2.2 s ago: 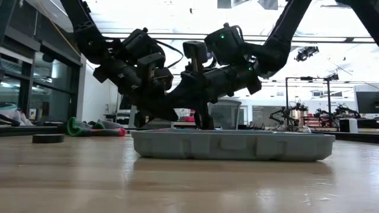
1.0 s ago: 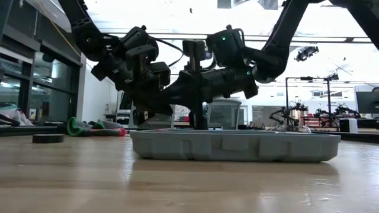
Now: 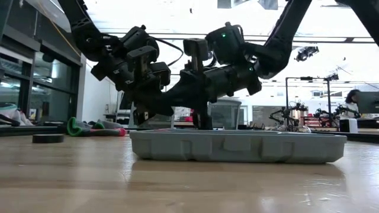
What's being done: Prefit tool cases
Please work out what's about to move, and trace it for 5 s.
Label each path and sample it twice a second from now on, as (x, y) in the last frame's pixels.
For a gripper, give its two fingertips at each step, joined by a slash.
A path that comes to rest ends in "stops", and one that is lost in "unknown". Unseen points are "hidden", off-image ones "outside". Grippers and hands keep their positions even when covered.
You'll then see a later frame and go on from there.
gray plastic tool case: (238, 146) (238, 146) (239, 146) (243, 146) (243, 146) (242, 146) (242, 146) (235, 146) (226, 147) (226, 148) (223, 147)
robot's left gripper: (173, 113)/(173, 113) (176, 107)/(176, 107) (175, 107)/(175, 107) (176, 105)/(176, 105) (176, 105)/(176, 105) (179, 101)/(179, 101) (208, 112)/(208, 112) (220, 132)/(220, 132) (215, 141)/(215, 141) (214, 142)/(214, 142) (217, 112)/(217, 112)
robot's right gripper: (158, 102)/(158, 102) (155, 85)/(155, 85) (157, 96)/(157, 96) (160, 100)/(160, 100) (166, 101)/(166, 101) (182, 92)/(182, 92) (218, 120)/(218, 120) (233, 134)/(233, 134) (231, 123)/(231, 123) (234, 131)/(234, 131) (232, 110)/(232, 110)

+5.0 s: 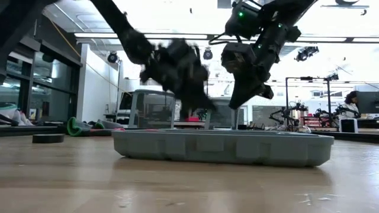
gray plastic tool case: (223, 147) (223, 147) (223, 147) (231, 147) (245, 149) (242, 149) (217, 146) (219, 143) (221, 141) (220, 139) (218, 139)
robot's left gripper: (217, 112)/(217, 112) (169, 100)/(169, 100) (151, 115)/(151, 115) (166, 133)/(166, 133) (171, 132)/(171, 132) (164, 136)/(164, 136) (162, 141)/(162, 141) (161, 126)/(161, 126) (144, 108)/(144, 108) (132, 111)/(132, 111) (121, 114)/(122, 114)
robot's right gripper: (232, 110)/(232, 110) (256, 100)/(256, 100) (311, 121)/(311, 121) (315, 124)/(315, 124) (299, 125)/(299, 125) (301, 138)/(301, 138) (257, 142)/(257, 142) (246, 121)/(246, 121) (265, 126)/(265, 126) (263, 140)/(263, 140) (258, 123)/(258, 123)

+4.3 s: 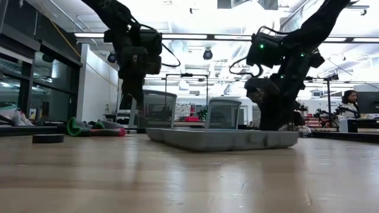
gray plastic tool case: (221, 139) (219, 139) (216, 140) (215, 140) (215, 140) (215, 140) (211, 140) (209, 140) (209, 140) (209, 140) (203, 140)
red and black pliers: (104, 132) (104, 132) (104, 132) (104, 132) (134, 114) (174, 107) (175, 122) (177, 127) (176, 131) (176, 131) (171, 133)
robot's left gripper: (142, 103)/(142, 103) (121, 119)/(121, 119) (115, 123)/(120, 122) (107, 138)/(110, 139) (137, 108)/(137, 107) (176, 105)/(177, 104) (182, 123)/(185, 120) (179, 123)/(182, 119) (176, 120)/(179, 116) (170, 93)/(170, 92) (145, 98)/(145, 98)
robot's right gripper: (261, 139)/(261, 139) (259, 128)/(259, 128) (258, 123)/(258, 123) (262, 125)/(262, 125) (257, 121)/(257, 121) (252, 119)/(252, 119) (254, 120)/(254, 120) (254, 120)/(254, 120) (244, 112)/(244, 112) (218, 105)/(218, 105) (192, 137)/(192, 137)

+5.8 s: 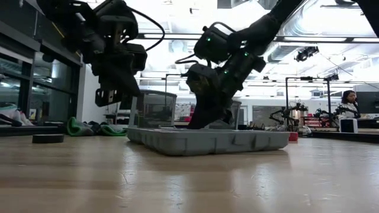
black tape roll: (48, 138) (48, 138) (48, 138) (51, 137) (68, 133) (134, 120) (141, 126) (146, 132) hidden hidden hidden
robot's left gripper: (139, 94)/(139, 94) (83, 101)/(83, 101) (51, 116)/(53, 114) (49, 139)/(51, 138) (79, 130)/(79, 130) (135, 120)/(135, 120) (144, 132)/(145, 131) (138, 129)/(139, 128) (128, 109)/(130, 107) (119, 106)/(121, 104) (126, 103)/(129, 101)
robot's right gripper: (193, 134)/(193, 134) (201, 96)/(201, 96) (206, 91)/(206, 91) (206, 92)/(206, 92) (210, 94)/(210, 94) (209, 94)/(209, 94) (209, 94)/(209, 94) (209, 94)/(209, 94) (182, 97)/(182, 97) (147, 109)/(147, 109) (153, 119)/(153, 119)

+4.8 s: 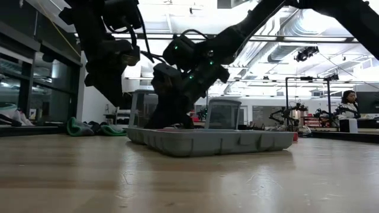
gray plastic tool case: (210, 141) (216, 141) (217, 142) stops
red and black pliers: (176, 133) (182, 133) stops
robot's left gripper: (120, 106)/(122, 104) (139, 114)/(141, 112) (142, 133)/(144, 132) (145, 108)/(147, 106) (146, 109)/(147, 107) (150, 108)/(151, 106) (189, 56)/(190, 53) (192, 38)/(193, 36) (162, 84)/(162, 84) stops
robot's right gripper: (150, 134)/(150, 134) (157, 114)/(157, 114) (163, 134)/(163, 134) (191, 106)/(191, 106) (263, 122)/(265, 123) (243, 112)/(249, 117) (228, 97)/(234, 103) (222, 86)/(226, 93) (222, 88)/(227, 95) (216, 75)/(220, 83) (218, 71)/(222, 79)

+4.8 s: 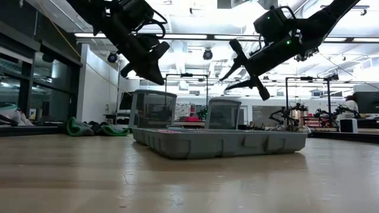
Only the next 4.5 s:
red tape measure: hidden hidden hidden hidden hidden hidden (287, 131) (274, 124) (254, 112) (233, 101)
robot's left gripper: (164, 83)/(164, 83) (164, 83)/(164, 83) (164, 83)/(164, 83) (164, 83)/(164, 83) (166, 84)/(167, 83) (167, 84)/(167, 84) (161, 89)/(162, 89) (154, 96)/(154, 95) (143, 109)/(144, 108) (142, 116)/(142, 116)
robot's right gripper: (220, 81)/(224, 88) (217, 69)/(229, 89) (217, 69)/(228, 87) (217, 69)/(228, 87) (239, 93)/(253, 102) (284, 113)/(286, 113) (283, 128)/(282, 128) (275, 139)/(277, 137) (258, 124)/(263, 127) (232, 100)/(231, 107)

